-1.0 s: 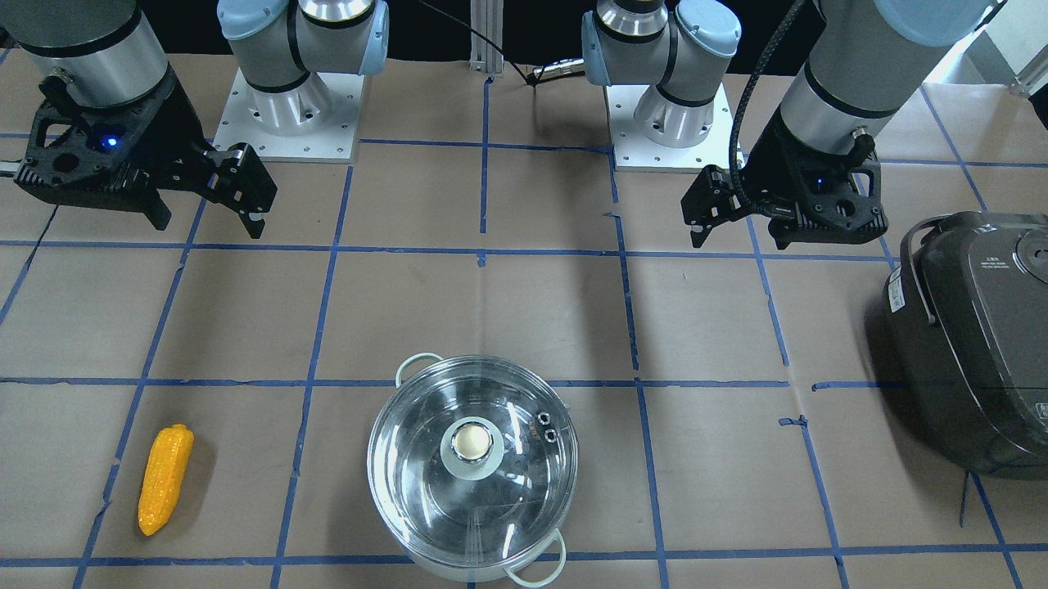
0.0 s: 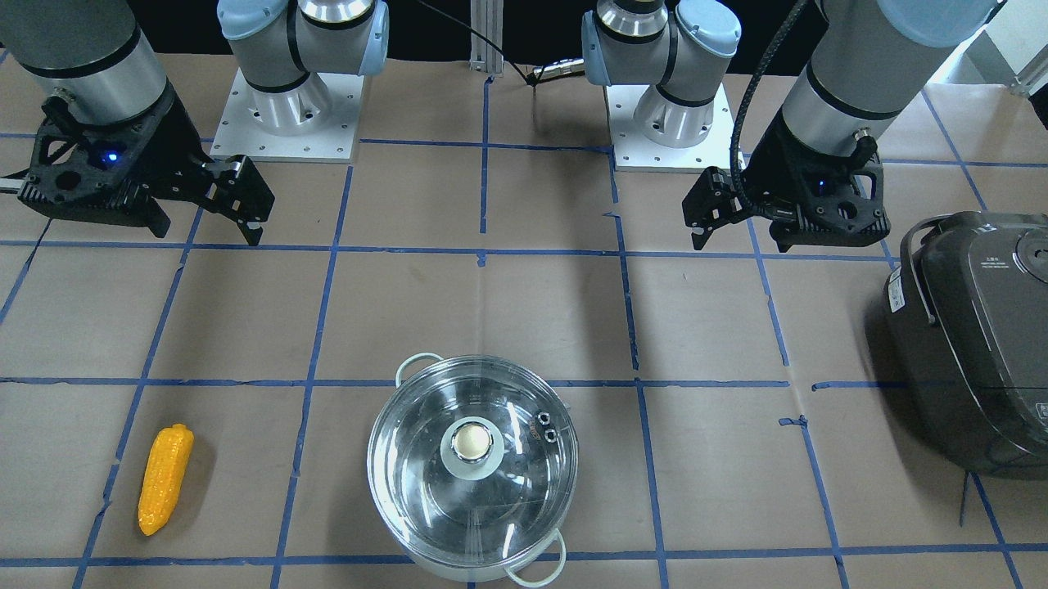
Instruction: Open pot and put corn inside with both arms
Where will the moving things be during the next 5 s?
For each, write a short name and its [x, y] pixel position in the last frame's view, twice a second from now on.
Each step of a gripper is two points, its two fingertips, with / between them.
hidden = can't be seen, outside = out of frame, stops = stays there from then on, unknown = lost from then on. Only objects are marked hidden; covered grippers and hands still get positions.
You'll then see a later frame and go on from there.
yellow corn cob: [164, 478] [164, 478] [164, 478] [164, 476] [164, 473] [164, 470] [204, 477] [325, 483] [463, 488] stops
glass pot lid with knob: [472, 461] [472, 461] [472, 461] [472, 461] [472, 461] [472, 461] [489, 449] [617, 448] [775, 452] [754, 476] [739, 487]
robot's left gripper: [775, 246]/[698, 244] [747, 282]/[664, 278] [593, 389]/[507, 383] [520, 437]/[438, 432] [509, 448]/[433, 444] [499, 445]/[445, 442] [512, 422]/[467, 420] [671, 421]/[623, 422] [806, 435]/[764, 438] [786, 467]/[750, 469] [767, 478]/[733, 480]
robot's right gripper: [257, 246]/[173, 238] [251, 333]/[171, 328] [216, 448]/[145, 445] [196, 479]/[137, 479] [196, 481]/[160, 481] [184, 476]/[155, 477] [244, 479]/[210, 482] [393, 493]/[358, 494] [484, 484]/[451, 485] [486, 472]/[455, 473] [494, 452]/[420, 454]

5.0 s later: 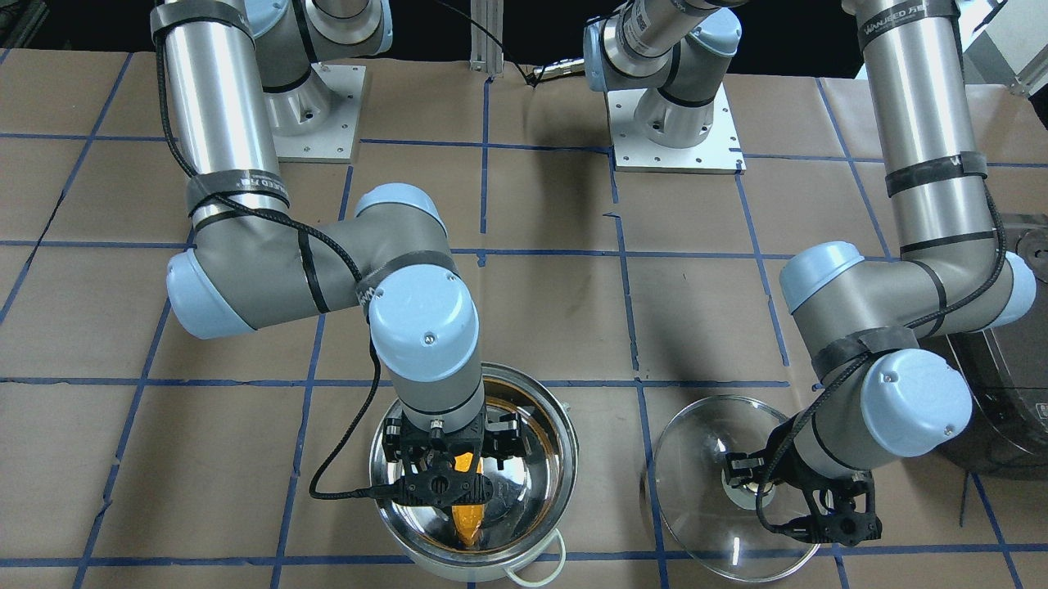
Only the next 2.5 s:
robot's left gripper: [767, 478]/[733, 481] [791, 474]/[733, 479] [827, 392]/[753, 397] [812, 298]/[729, 297] [784, 289]/[704, 284] [807, 287]/[725, 286]
robot's right gripper: [490, 448]/[416, 450] [371, 356]/[285, 350] [309, 240]/[225, 232] stops

